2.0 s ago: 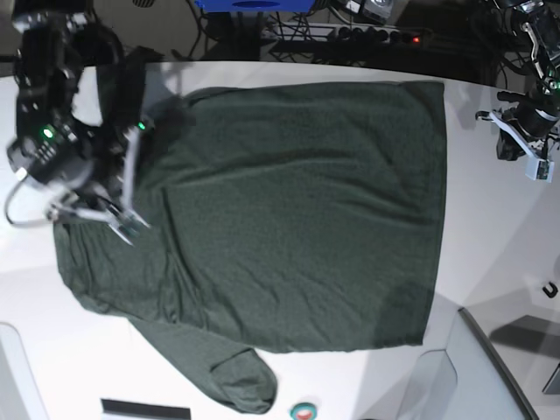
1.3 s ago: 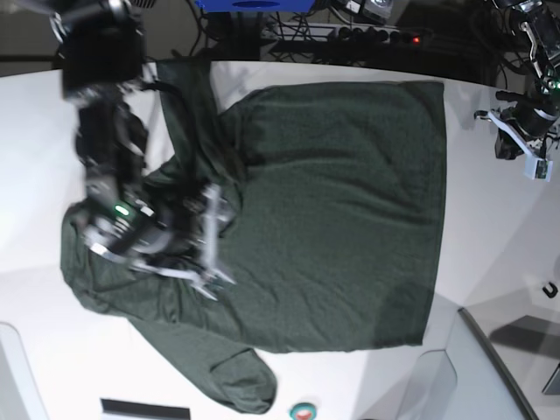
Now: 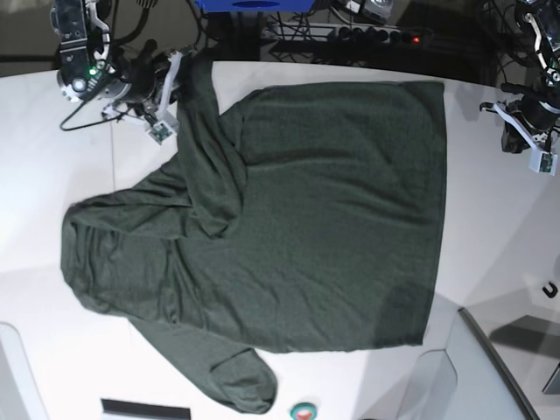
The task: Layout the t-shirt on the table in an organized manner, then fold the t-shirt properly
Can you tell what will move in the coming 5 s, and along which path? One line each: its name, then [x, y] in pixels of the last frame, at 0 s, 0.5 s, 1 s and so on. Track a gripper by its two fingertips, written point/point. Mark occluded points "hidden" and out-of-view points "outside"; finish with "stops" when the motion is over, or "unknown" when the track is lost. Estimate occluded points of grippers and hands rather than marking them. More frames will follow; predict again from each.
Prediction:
robot's left gripper: [510, 149]/[505, 148] [511, 150]/[506, 149] [510, 145]/[505, 144] [508, 133]/[503, 132] [507, 133]/[503, 132] [507, 133]/[503, 132] [508, 133]/[504, 132] [508, 133]/[504, 132] [509, 134]/[504, 133] [504, 96]/[499, 95] [496, 92]/[491, 91]
robot's right gripper: [191, 89]/[186, 93] [174, 134]/[173, 135] [241, 221]/[240, 223] [310, 221]/[294, 241] [191, 155]/[165, 167] [197, 138]/[173, 148] [204, 143]/[179, 153] [190, 143]/[188, 143] [230, 192]/[229, 194] [328, 264]/[326, 266] [366, 321]/[364, 323]

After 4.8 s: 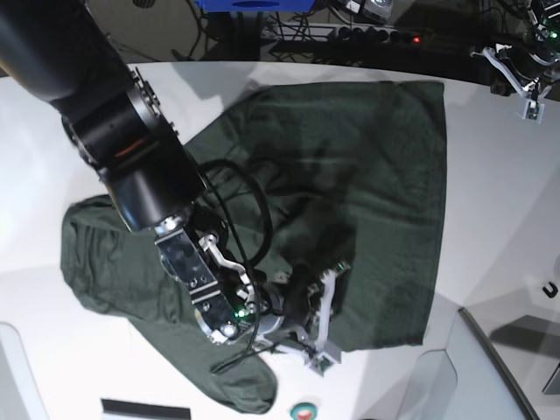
robot's left gripper: [499, 91]/[495, 90] [494, 91]/[489, 90] [494, 96]/[489, 95] [472, 142]/[468, 140] [464, 136]/[459, 134] [464, 136]/[459, 134] [455, 140]/[451, 139] [429, 146]/[425, 145] [436, 148]/[432, 147] [448, 153]/[443, 151] [442, 148]/[437, 147]
robot's right gripper: [341, 307]/[339, 308] [374, 321]/[372, 322] [371, 327]/[343, 348] [146, 261]/[120, 266] [126, 224]/[101, 233] [116, 219]/[114, 220] [109, 189]/[106, 190] [91, 181]/[88, 183] [68, 161]/[65, 163] [98, 175]/[79, 187] [132, 178]/[113, 188]

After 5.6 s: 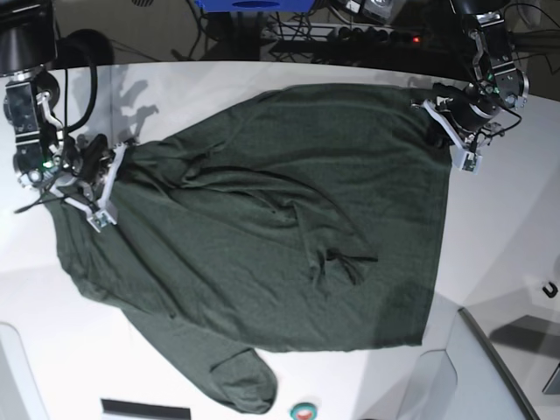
dark green long-sleeved t-shirt: [272, 223] [268, 219] [264, 215] [262, 213] [262, 211] stops
robot's left gripper: [434, 141]/[429, 139] [444, 137]/[440, 135] [448, 135]/[443, 134] [452, 130]/[447, 128] [459, 135]/[454, 133] [443, 141]/[438, 140] [450, 136]/[446, 134] [466, 134]/[461, 133] [466, 128]/[462, 127] [510, 99]/[483, 99] [488, 80]/[460, 86]
robot's right gripper: [125, 177]/[124, 177] [103, 146]/[103, 147] [90, 122]/[89, 123] [90, 107]/[82, 112] [59, 172]/[53, 175] [62, 165]/[61, 165] [65, 146]/[64, 146] [63, 176]/[62, 177] [59, 172]/[58, 172] [43, 148]/[12, 144] [45, 140]/[16, 135]

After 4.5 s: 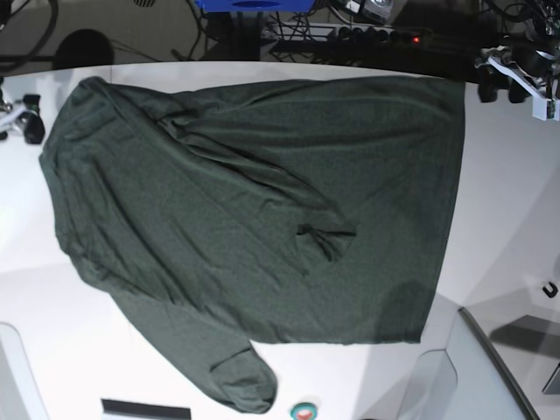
robot's left gripper: [510, 99]/[483, 99] [488, 80]/[460, 86] [484, 102]/[456, 109] [459, 106]/[443, 109] [450, 104]/[449, 105] [453, 100]/[452, 100] [453, 100]/[452, 100] [464, 110]/[464, 110] [468, 121]/[468, 121] [467, 142]/[466, 142] [464, 145]/[463, 145]
robot's right gripper: [43, 148]/[12, 144] [45, 140]/[16, 135] [45, 140]/[16, 135] [43, 140]/[14, 135] [82, 115]/[55, 109] [79, 117]/[57, 111] [73, 100]/[73, 99] [70, 114]/[70, 114] [70, 137]/[69, 137] [81, 180]/[80, 180] [99, 176]/[79, 184]

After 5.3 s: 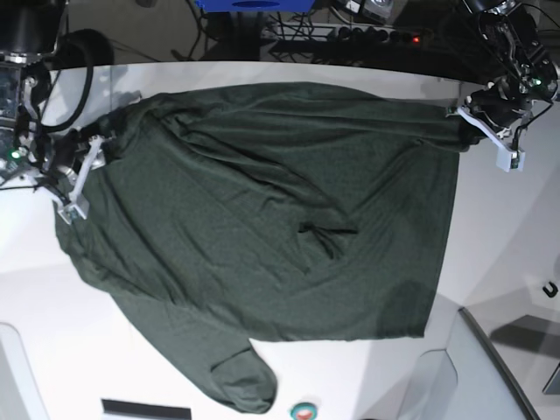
dark green long-sleeved t-shirt: [262, 214] [262, 214] [262, 214] [261, 223] [260, 231] [259, 233] stops
robot's left gripper: [464, 140]/[463, 140] [464, 140]/[463, 140] [463, 140]/[463, 140] [469, 143]/[469, 143] [470, 150]/[470, 150] [466, 170]/[466, 171] [445, 187]/[444, 187] [441, 187]/[440, 187] [467, 189]/[425, 189] [467, 154]/[445, 161] [467, 138]/[448, 150]
robot's right gripper: [118, 163]/[93, 172] [124, 162]/[102, 170] [113, 163]/[112, 163] [86, 176]/[85, 176] [72, 187]/[71, 187] [82, 184]/[81, 184] [81, 193]/[80, 193] [82, 196]/[81, 196] [81, 204]/[67, 203] [22, 218]/[7, 212] [15, 211]/[0, 206]

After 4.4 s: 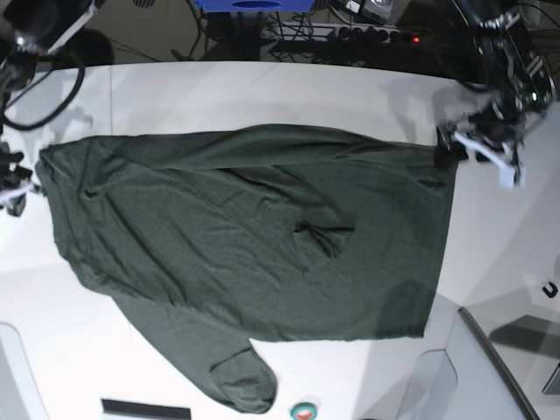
robot's left gripper: [475, 161]/[440, 168] [467, 138]/[448, 150] [460, 148]/[446, 158] [454, 156]/[442, 167] [453, 160]/[446, 166] [449, 163]/[449, 163] [451, 175]/[450, 176] [454, 209]/[454, 209] [432, 241]/[432, 242] [445, 225]/[434, 237] [518, 183]/[498, 205]
robot's right gripper: [23, 222]/[9, 216] [15, 211]/[1, 206] [15, 211]/[1, 206] [16, 211]/[1, 206] [16, 211]/[1, 206] [16, 211]/[1, 206] [31, 217]/[15, 213] [28, 216]/[13, 211] [22, 208]/[7, 205] [23, 205]/[7, 202] [26, 162]/[16, 139]

